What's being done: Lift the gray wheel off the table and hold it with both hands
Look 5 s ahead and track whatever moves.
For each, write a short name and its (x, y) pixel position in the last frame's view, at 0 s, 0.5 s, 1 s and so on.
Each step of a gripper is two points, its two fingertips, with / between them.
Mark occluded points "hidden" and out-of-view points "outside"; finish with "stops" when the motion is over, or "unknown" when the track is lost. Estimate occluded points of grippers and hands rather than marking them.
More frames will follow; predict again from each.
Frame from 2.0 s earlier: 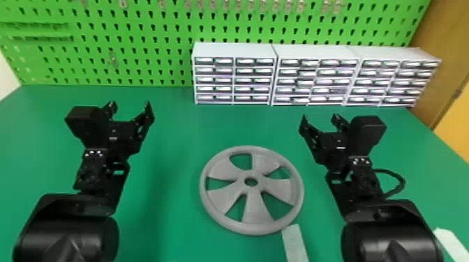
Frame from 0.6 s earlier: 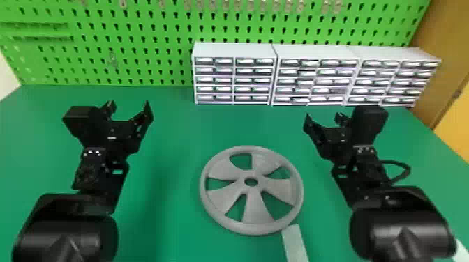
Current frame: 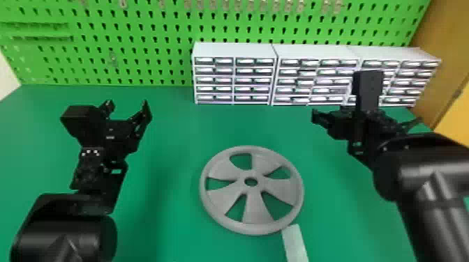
robot's right gripper: (314, 109)/(339, 106) (308, 123)/(330, 120) (301, 131)/(321, 126) (295, 143)/(315, 138) (290, 152)/(310, 146) (288, 158)/(308, 152) (290, 159)/(309, 152) (287, 163)/(306, 158) (280, 165)/(299, 159) (279, 168)/(297, 162) (281, 170)/(294, 166)

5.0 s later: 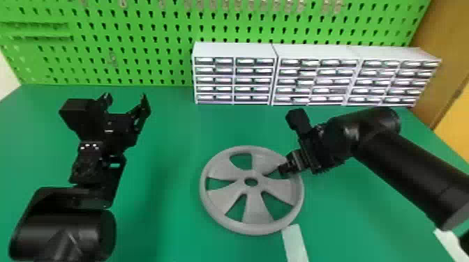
gray five-spoke wheel: (251, 190) (251, 190) (251, 189) (250, 187) (248, 182) (240, 160) (226, 134) (219, 117) (217, 103) (219, 95) (220, 89)
robot's left gripper: (115, 92)/(146, 93) (115, 93)/(146, 94) (115, 93)/(145, 94) (114, 93)/(145, 94) (113, 93)/(144, 94) (111, 93)/(142, 94) (107, 93)/(139, 94) (104, 94)/(136, 94) (105, 94)/(136, 95) (107, 95)/(138, 95) (110, 94)/(141, 94)
robot's right gripper: (281, 170)/(294, 166) (286, 171)/(290, 170) (287, 170)/(290, 169) (285, 166)/(288, 165) (283, 163)/(286, 162) (277, 142)/(280, 141) (266, 116)/(269, 116) (261, 101)/(265, 101) (265, 92)/(269, 91) (270, 80)/(274, 80) (274, 74)/(279, 74)

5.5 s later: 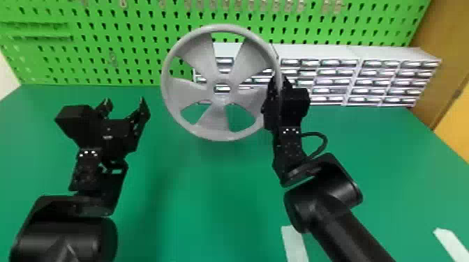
gray five-spoke wheel: (221, 83) (221, 79) (214, 75) (207, 72) (206, 71) (205, 70) (204, 70) (204, 70) (206, 72) stops
robot's left gripper: (115, 98)/(145, 97) (132, 111)/(160, 108) (141, 116)/(167, 110) (151, 110)/(175, 104) (152, 108)/(176, 103) (159, 105)/(172, 102) (160, 106)/(167, 104) (159, 106)/(166, 104) (157, 103)/(163, 101) (153, 101)/(159, 99) (151, 100)/(157, 98)
robot's right gripper: (276, 73)/(281, 73) (276, 70)/(280, 70) (270, 64)/(275, 64) (264, 63)/(269, 63) (264, 61)/(270, 61) (265, 61)/(270, 60) (265, 60)/(270, 60) (265, 60)/(270, 60) (266, 65)/(272, 64) (268, 72)/(273, 72) (268, 74)/(274, 74)

